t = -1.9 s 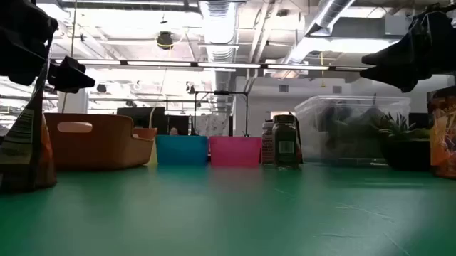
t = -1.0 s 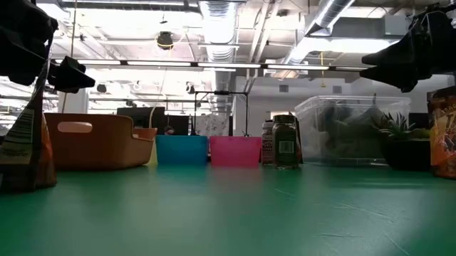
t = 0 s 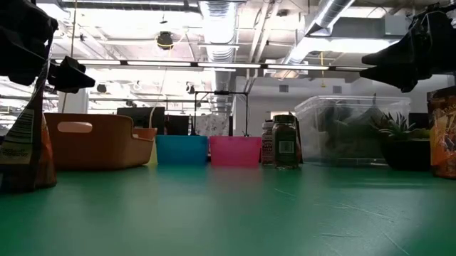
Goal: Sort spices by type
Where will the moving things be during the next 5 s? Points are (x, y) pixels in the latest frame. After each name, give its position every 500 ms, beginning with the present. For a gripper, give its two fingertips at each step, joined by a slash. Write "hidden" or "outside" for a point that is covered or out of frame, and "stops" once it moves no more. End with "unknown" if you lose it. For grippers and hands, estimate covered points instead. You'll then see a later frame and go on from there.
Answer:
brown seasoning pouch with barcode label: (28, 134) (28, 134) (28, 134) (28, 134) (28, 134) (28, 134) (28, 134) (28, 134) (51, 117) (108, 75) (166, 60)
robot's left gripper: (88, 88)/(53, 78) (94, 81)/(60, 85) (99, 69)/(71, 52) (104, 67)/(84, 43) (118, 50)/(102, 27) (129, 19)/outside (107, 38)/outside (90, 42)/outside (74, 82)/(31, 71) (72, 70)/(71, 70) (163, 45)/(163, 45)
robot's right gripper: (363, 60)/(361, 73) (363, 60)/(361, 73) (363, 60)/(361, 73) (362, 57)/(361, 72) (361, 54)/(360, 69) (353, 63)/(353, 76) (322, 58)/(326, 66) (308, 77)/(313, 82) stops

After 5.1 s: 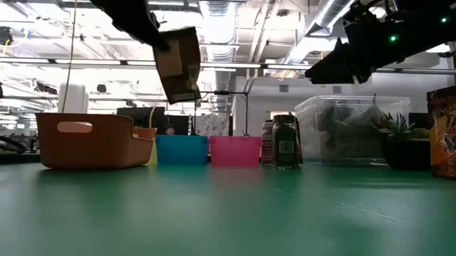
brown seasoning pouch with barcode label: (179, 65) (176, 82) (181, 104) (189, 132) (185, 138) stops
robot's left gripper: (169, 52)/(169, 52) (166, 79)/(166, 79) (175, 98)/(175, 98) (184, 121)/(184, 121) (182, 125)/(182, 125) (182, 111)/(185, 115) (201, 89)/(202, 93) (239, 86)/(244, 84) (276, 80)/(285, 75) (290, 109)/(302, 106) (288, 118)/(298, 117)
robot's right gripper: (306, 75)/(312, 81) (306, 71)/(311, 78) (305, 67)/(310, 75) (305, 66)/(310, 75) (305, 65)/(310, 74) (305, 65)/(310, 74) (304, 69)/(310, 77) (320, 69)/(325, 76) (336, 50)/(343, 57) (350, 43)/(358, 51) (348, 36)/(356, 44)

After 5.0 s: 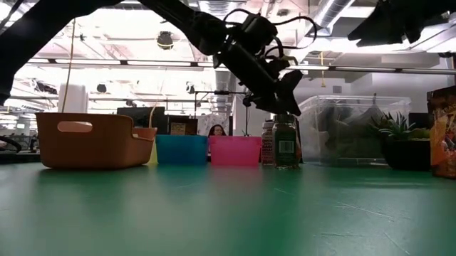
orange taco seasoning pouch: (291, 140) (296, 139) (296, 88) (241, 87) (216, 105) (191, 122) (184, 134) (181, 137) (179, 145) (178, 155) (178, 157)
robot's left gripper: (288, 118)/(298, 117) (296, 117)/(296, 117) (288, 64)/(288, 64) (241, 66)/(241, 66) (217, 81)/(217, 81) (192, 104)/(192, 104) (183, 116)/(183, 116) (174, 123)/(176, 123) (178, 114)/(181, 115) (177, 109)/(180, 110) (178, 108)/(183, 107)
robot's right gripper: (348, 36)/(356, 44) (344, 34)/(352, 40) (344, 34)/(352, 41) (340, 41)/(349, 46) (338, 44)/(347, 48) (326, 45)/(334, 50) (322, 46)/(331, 52) (322, 46)/(331, 51) (322, 46)/(331, 52) (322, 46)/(331, 51) (317, 46)/(326, 52)

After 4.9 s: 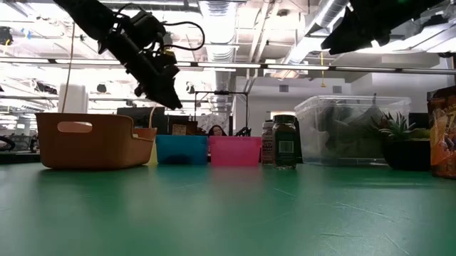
orange taco seasoning pouch: (178, 157) (178, 157) (178, 157) (179, 157) (183, 155) (186, 148) (190, 101) (197, 75) (198, 73) (199, 72) (209, 74)
robot's left gripper: (176, 108)/(181, 107) (184, 125)/(191, 125) (184, 149)/(192, 150) (183, 152)/(190, 153) (183, 168)/(184, 168) (197, 144)/(197, 144) (206, 98)/(206, 98) (208, 72)/(208, 72) (208, 71)/(208, 71) (207, 68)/(207, 68) (210, 66)/(210, 67)
robot's right gripper: (320, 47)/(329, 52) (314, 47)/(322, 52) (308, 40)/(315, 44) (306, 39)/(313, 44) (306, 38)/(312, 43) (307, 40)/(313, 44) (308, 42)/(314, 46) (261, 46)/(269, 53) (219, 59)/(230, 67) (213, 47)/(223, 56) (217, 54)/(219, 55)

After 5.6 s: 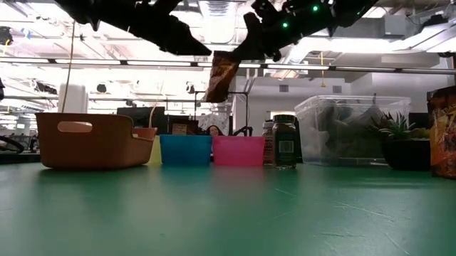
orange taco seasoning pouch: (222, 77) (218, 77) (214, 73) (213, 71) (203, 87) (193, 109) (189, 129) (186, 139) stops
robot's left gripper: (206, 49)/(211, 52) (209, 55)/(211, 52) (211, 51)/(211, 48) (211, 49)/(211, 49) (202, 69)/(202, 69) (195, 98)/(195, 98) (192, 116)/(192, 116) (188, 122)/(189, 123) (184, 118)/(188, 120) (186, 86)/(190, 87) (188, 89)/(190, 89)
robot's right gripper: (232, 59)/(232, 59) (229, 57)/(229, 57) (226, 51)/(226, 51) (225, 49)/(226, 50) (242, 42)/(248, 47) (243, 40)/(248, 46) (242, 36)/(247, 44) (242, 31)/(246, 39) (243, 32)/(247, 41) (278, 50)/(280, 57) (389, 77)/(393, 87)

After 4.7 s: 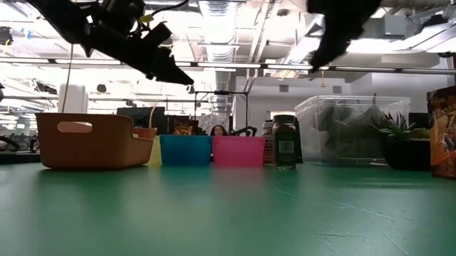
orange taco seasoning pouch: (447, 132) (447, 132) (447, 132) (429, 128) (384, 119) (338, 109) (304, 99) (287, 88) (276, 80) (274, 80) (274, 85)
robot's left gripper: (189, 83)/(193, 83) (190, 86)/(192, 86) (194, 78)/(196, 77) (197, 75)/(195, 72) (204, 70)/(201, 64) (248, 69)/(249, 64) (282, 62)/(284, 56) (291, 53)/(293, 46) (291, 54)/(293, 50) (289, 59)/(289, 59) (282, 68)/(282, 68)
robot's right gripper: (313, 64)/(314, 72) (435, 75)/(441, 83) outside outside (418, 107)/(418, 107) (347, 98)/(347, 98) (318, 83)/(318, 83) (305, 77)/(305, 77) (296, 69)/(296, 70) (292, 65)/(293, 68) (296, 65)/(298, 73)

